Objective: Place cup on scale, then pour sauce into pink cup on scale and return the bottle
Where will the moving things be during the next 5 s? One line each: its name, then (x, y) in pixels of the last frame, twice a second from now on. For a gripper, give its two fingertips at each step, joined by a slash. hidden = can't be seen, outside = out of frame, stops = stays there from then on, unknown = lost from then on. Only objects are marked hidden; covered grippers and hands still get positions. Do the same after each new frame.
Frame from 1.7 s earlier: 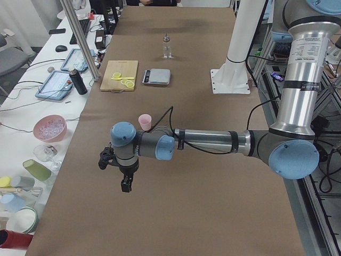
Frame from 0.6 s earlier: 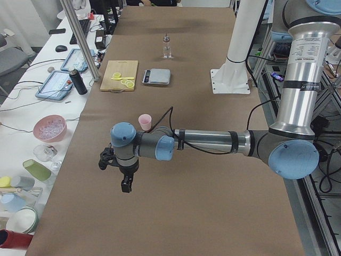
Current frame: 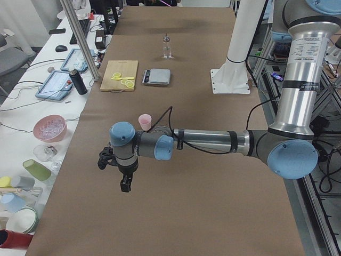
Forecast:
pink cup: (145, 122) (145, 122) (145, 122) (145, 122) (145, 122) (145, 122) (145, 122) (145, 122) (145, 122) (144, 119) (143, 114)
robot's left gripper: (129, 190)/(134, 171) (128, 190)/(134, 171) (128, 190)/(134, 171) (126, 186)/(132, 168) (117, 162)/(124, 147) (125, 134)/(128, 120) (138, 125)/(139, 113) (142, 128)/(143, 116) (145, 129)/(146, 120) (145, 127)/(145, 124) (144, 118)/(144, 118)
robot's right gripper: outside outside outside outside outside outside outside outside outside (164, 0)/outside outside

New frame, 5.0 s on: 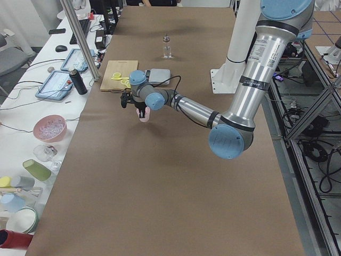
pink cup: (143, 114) (145, 87) (147, 70) (150, 70) (154, 70) stops
robot's left gripper: (144, 117)/(144, 117) (141, 89)/(141, 89) (150, 70)/(150, 70) (154, 68)/(154, 68) (158, 71)/(158, 71) (156, 73)/(154, 67) (152, 79)/(150, 69) (150, 85)/(149, 75) (150, 89)/(149, 79) (150, 92)/(149, 82) (149, 93)/(148, 83)
robot's right gripper: outside outside outside outside outside outside (168, 11)/(166, 6) (177, 21)/(174, 16) (180, 29)/(177, 23) (180, 35)/(177, 29) (179, 41)/(175, 35)

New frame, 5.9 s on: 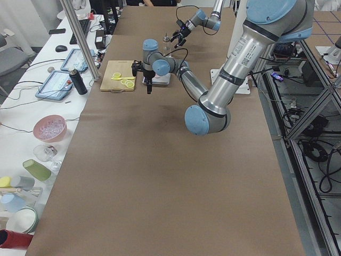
clear glass sauce bottle: (167, 47) (167, 47) (167, 47) (167, 47) (167, 47) (164, 45) (158, 40) (156, 39) (155, 40) (157, 43) (156, 45)
robot's left gripper: (149, 94)/(148, 84) (149, 95)/(148, 85) (149, 96)/(148, 86) (149, 96)/(148, 86) (148, 96)/(148, 87) (148, 96)/(147, 87) (143, 99)/(143, 89) (132, 112)/(135, 102) (126, 123)/(132, 113) (126, 126)/(132, 116) (127, 128)/(132, 118)
robot's right gripper: (175, 48)/(172, 42) (173, 49)/(169, 43) (170, 49)/(167, 42) (169, 49)/(165, 43) (168, 49)/(164, 44) (165, 49)/(162, 44) (158, 43)/(155, 37) (153, 42)/(150, 35) (157, 46)/(153, 38) (157, 48)/(154, 40) (156, 49)/(153, 41)

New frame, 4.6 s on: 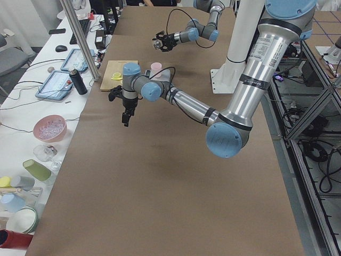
clear glass sauce bottle: (157, 44) (156, 45) (154, 46) (151, 48) (151, 48) (150, 48) (150, 47) (149, 42) stops
robot's left gripper: (126, 126)/(132, 116) (127, 129)/(132, 119) (127, 132)/(132, 121) (125, 135)/(130, 125) (124, 135)/(130, 125) (124, 134)/(129, 124) (123, 133)/(129, 123) (122, 131)/(127, 121) stops
robot's right gripper: (157, 48)/(154, 40) (156, 49)/(153, 42) (154, 51)/(152, 44) (152, 51)/(149, 45) (150, 50)/(148, 43) (150, 53)/(149, 45) (149, 53)/(147, 44) (148, 45)/(146, 37) (147, 40)/(145, 34) (146, 40)/(146, 36) (148, 42)/(147, 38)

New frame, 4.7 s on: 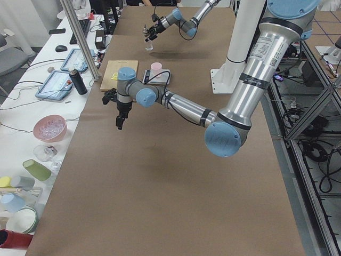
robot's left gripper: (120, 129)/(126, 119) (120, 129)/(126, 119) (120, 129)/(126, 119) (120, 129)/(126, 119) (120, 129)/(126, 119) (120, 130)/(126, 119) (120, 130)/(125, 120) (114, 132)/(120, 121) (104, 151)/(112, 137) (101, 176)/(109, 159) (114, 181)/(119, 163)
robot's right gripper: (147, 41)/(146, 37) (148, 43)/(147, 39) (148, 44)/(148, 40) (149, 45)/(148, 40) (150, 45)/(148, 38) (154, 40)/(153, 34) (160, 33)/(158, 28) (158, 17)/(157, 12) (159, 7)/(158, 2) (165, 4)/outside (168, 4)/outside

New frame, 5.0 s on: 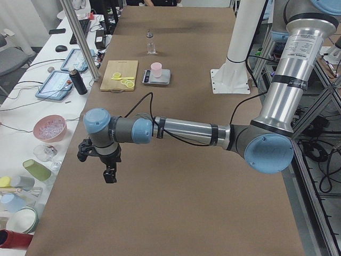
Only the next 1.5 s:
robot's left gripper: (114, 182)/(119, 163) (121, 193)/(124, 173) stops

